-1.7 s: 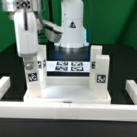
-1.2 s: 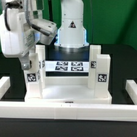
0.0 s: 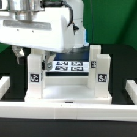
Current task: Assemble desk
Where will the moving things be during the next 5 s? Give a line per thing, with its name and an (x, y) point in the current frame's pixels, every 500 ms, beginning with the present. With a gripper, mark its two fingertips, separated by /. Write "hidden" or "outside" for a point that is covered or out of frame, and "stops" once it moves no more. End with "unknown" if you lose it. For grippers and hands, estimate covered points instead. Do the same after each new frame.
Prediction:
gripper: (24, 64)/(45, 69) (21, 65)/(48, 68) (25, 66)/(41, 67) (27, 66)/(39, 67) (27, 65)/(35, 67) (29, 64)/(32, 68) (31, 63)/(33, 69) (29, 64)/(42, 71) (28, 64)/(52, 69) (22, 65)/(50, 67) (24, 66)/(44, 66)

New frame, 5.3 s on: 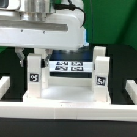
white desk leg: (34, 76) (34, 76) (34, 75) (35, 74) (37, 77) (37, 77) (37, 77) (37, 77) (38, 76) (38, 76) (37, 73)
white desk top with three legs: (69, 87) (69, 87) (69, 86) (71, 84) (70, 86) (70, 86) (70, 86) (70, 86) (71, 86) (72, 86) (73, 84)
gripper: (28, 66)/(41, 66) (27, 65)/(39, 66) (27, 64)/(35, 67) (30, 62)/(33, 66) (30, 61)/(33, 69) (27, 60)/(42, 69) (26, 62)/(49, 68) (26, 63)/(53, 65) (28, 62)/(50, 62) (31, 62)/(43, 62) (31, 60)/(42, 61)

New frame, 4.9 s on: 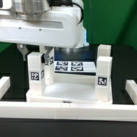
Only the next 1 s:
white desk leg: (37, 74) (40, 71) (43, 70)
white desk top with three legs: (72, 85) (77, 81) (78, 83)
gripper: (31, 60)/(42, 62) (34, 58)/(44, 60) (33, 54)/(52, 59)

